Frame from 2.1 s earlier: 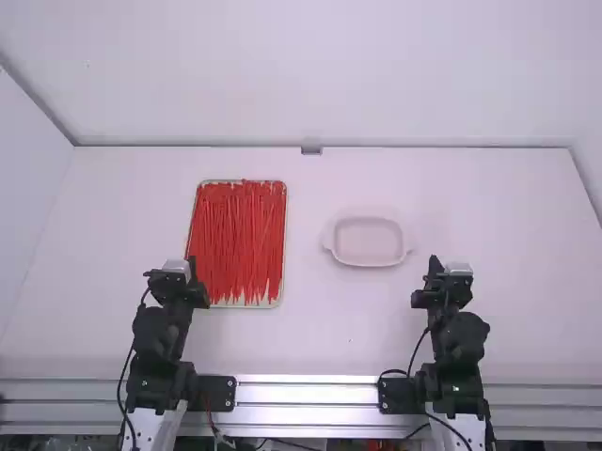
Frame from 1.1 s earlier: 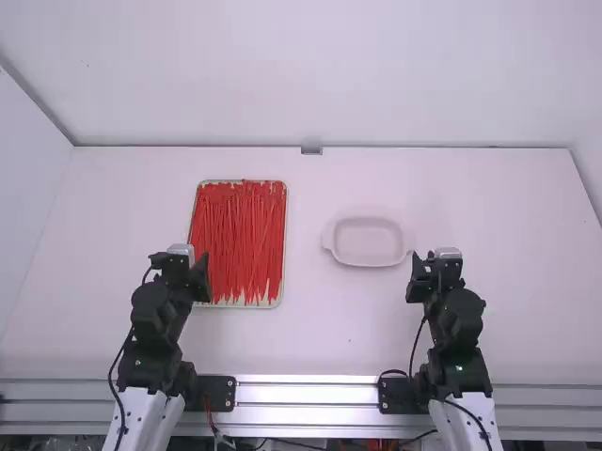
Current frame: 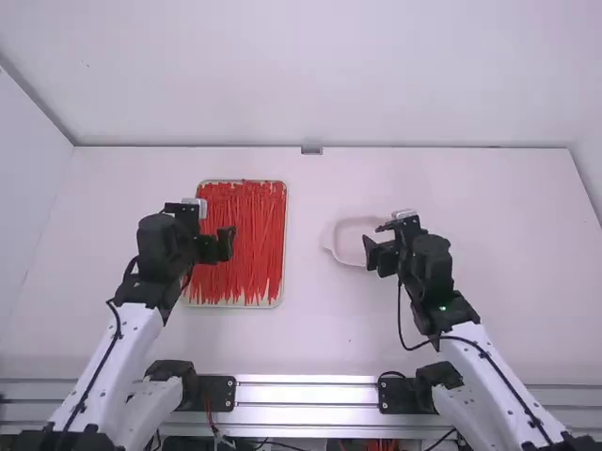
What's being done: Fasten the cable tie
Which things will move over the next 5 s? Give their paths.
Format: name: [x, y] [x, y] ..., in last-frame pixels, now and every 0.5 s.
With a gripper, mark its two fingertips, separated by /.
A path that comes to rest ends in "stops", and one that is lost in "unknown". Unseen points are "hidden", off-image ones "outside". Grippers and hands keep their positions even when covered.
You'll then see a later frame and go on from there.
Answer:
robot's left gripper: [202, 227]/[235, 229] [210, 216]/[244, 220] [207, 215]/[242, 219] [192, 190]/[231, 190] [195, 180]/[232, 177] [199, 186]/[234, 183] [199, 188]/[234, 185] [202, 193]/[235, 189] [204, 198]/[235, 194] [204, 198]/[229, 193] [209, 200]/[225, 197]
robot's right gripper: [364, 237]/[399, 227] [352, 237]/[389, 224] [350, 240]/[386, 227] [340, 245]/[377, 227] [341, 248]/[377, 230] [341, 249]/[377, 231] [341, 250]/[376, 233] [335, 252]/[369, 233] [318, 253]/[347, 235] [308, 250]/[333, 231] [308, 251]/[333, 231]

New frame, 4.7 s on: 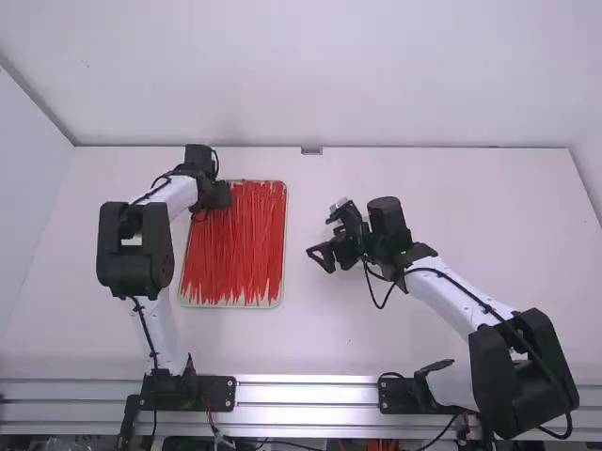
robot's left gripper: [207, 203]/[227, 199] [209, 196]/[225, 193] [211, 197]/[225, 194] [215, 192]/[227, 190] [216, 196]/[227, 194] stops

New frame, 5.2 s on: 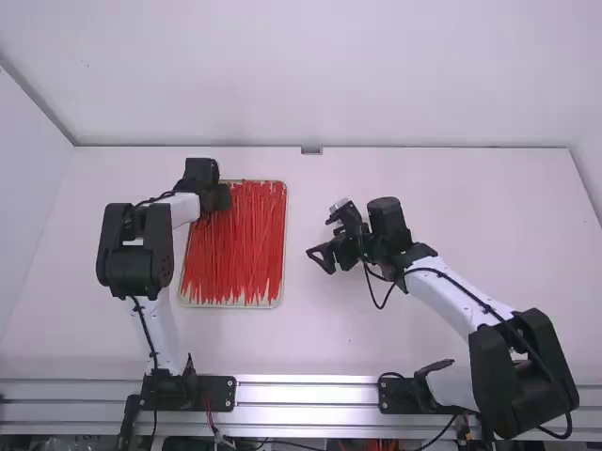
red cable tie: [209, 245] [210, 241] [208, 226] [202, 231] [213, 222] [261, 212] [287, 216] [293, 218] [309, 214] [322, 212] [320, 216]
robot's left gripper: [219, 196]/[221, 196] [219, 187]/[220, 187] [203, 155]/[204, 155] [185, 155]/[187, 155] [211, 169]/[212, 169] [260, 160]/[262, 160] [289, 163]/[290, 163] [296, 164]/[296, 165] [281, 152]/[309, 175] [276, 139]/[289, 180] [308, 158]/[300, 193]
robot's right gripper: [308, 251]/[333, 232] [308, 251]/[333, 231] [308, 249]/[332, 230] [304, 239]/[329, 218] [291, 229]/[310, 200] [284, 216]/[301, 184] [277, 212]/[296, 182] [286, 196]/[286, 196] [304, 189]/[304, 189] [317, 195]/[317, 195] [313, 198]/[313, 198]

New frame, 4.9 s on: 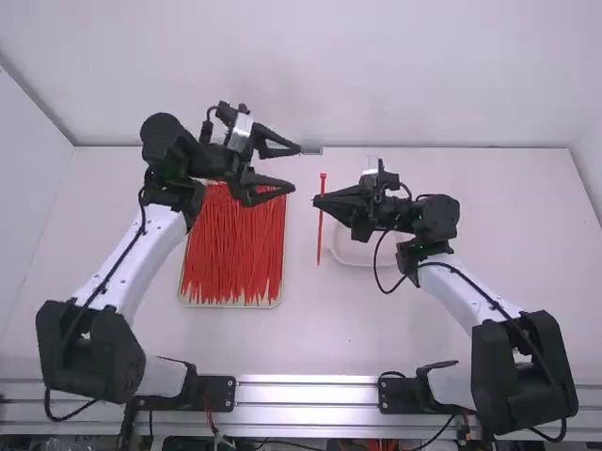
red cable tie: [321, 217] [315, 212] [313, 214] [312, 209] [306, 191] [306, 189] [307, 190] [307, 190] [305, 188] [339, 150] [381, 105]
robot's left gripper: [301, 152]/[295, 188] [320, 169]/[312, 197] [320, 174]/[319, 182] [323, 176]/[323, 176] [305, 152]/[305, 152] [302, 142]/[302, 142] [302, 142]/[302, 142] [301, 141]/[301, 141] [295, 137]/[295, 138] [295, 118]/[296, 145] [281, 109]/[288, 134]
robot's right gripper: [315, 199]/[315, 199] [310, 194]/[310, 194] [308, 195]/[308, 195] [308, 197]/[309, 192] [312, 231]/[312, 190] [311, 239]/[309, 198] [304, 237]/[302, 221] [303, 234]/[302, 230] [302, 232]/[302, 232] [317, 204]/[317, 204] [363, 149]/[363, 149]

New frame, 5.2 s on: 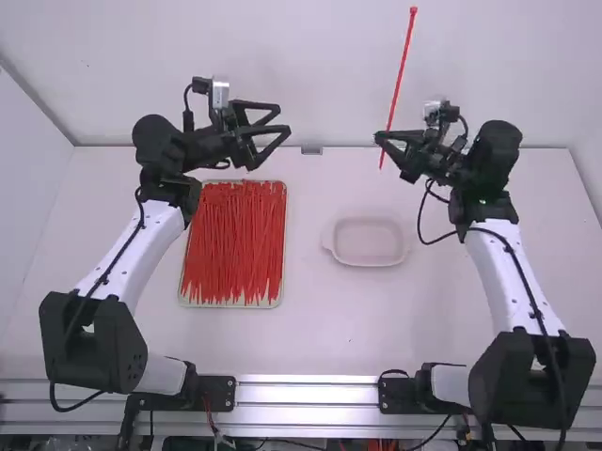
red cable tie: [398, 86] [420, 79] [388, 98] [375, 107] [351, 131] [322, 143] [318, 143] [307, 141] [293, 133] [290, 140] [292, 153]
robot's left gripper: [279, 107]/[288, 129] [267, 94]/[284, 110] [259, 81]/[283, 91] [278, 91]/[301, 100] [303, 91]/[323, 106] [303, 91]/[319, 100] [311, 97]/[311, 97] [303, 93]/[303, 93] [283, 88]/[283, 88] [290, 98]/[290, 98] [297, 118]/[297, 118]
robot's right gripper: [378, 134]/[378, 134] [405, 120]/[405, 120] [392, 137]/[392, 137] [381, 148]/[381, 148] [361, 168]/[361, 168] [338, 178]/[338, 178] [334, 180]/[334, 180] [307, 183]/[344, 176] [277, 218]/[322, 197] [292, 214]/[344, 182] [321, 202]/[367, 157]

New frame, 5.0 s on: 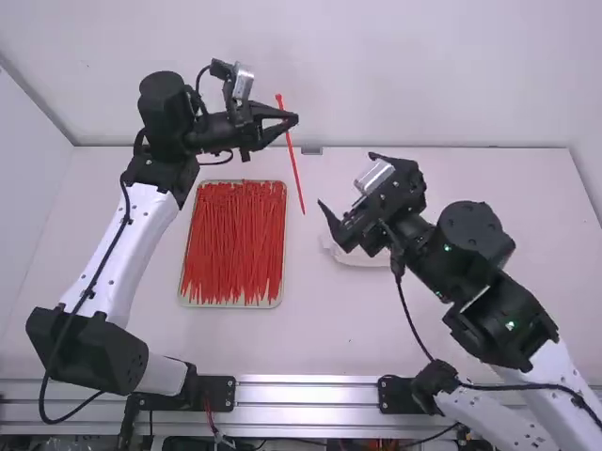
red cable tie: [292, 153] [290, 161] [288, 168] [290, 168] [293, 175] [298, 168] [300, 162] [298, 158] [294, 155] [290, 151] [286, 143]
robot's left gripper: [297, 118]/[297, 118] [296, 134]/[296, 134] [296, 138]/[296, 138] [298, 139]/[298, 139] [303, 143]/[303, 143] [309, 141]/[308, 146] [307, 125]/[306, 135] [307, 126]/[306, 129] [307, 125]/[307, 125] [292, 109]/[292, 109] [284, 89]/[284, 89]
robot's right gripper: [321, 202]/[367, 157] [326, 184]/[357, 136] [329, 180]/[339, 133] [299, 201]/[297, 159] [292, 179]/[292, 158] [288, 163]/[288, 163] [290, 159]/[290, 159] [291, 156]/[291, 156] [290, 160]/[291, 152] [301, 184]/[306, 136] [306, 212]/[307, 164]

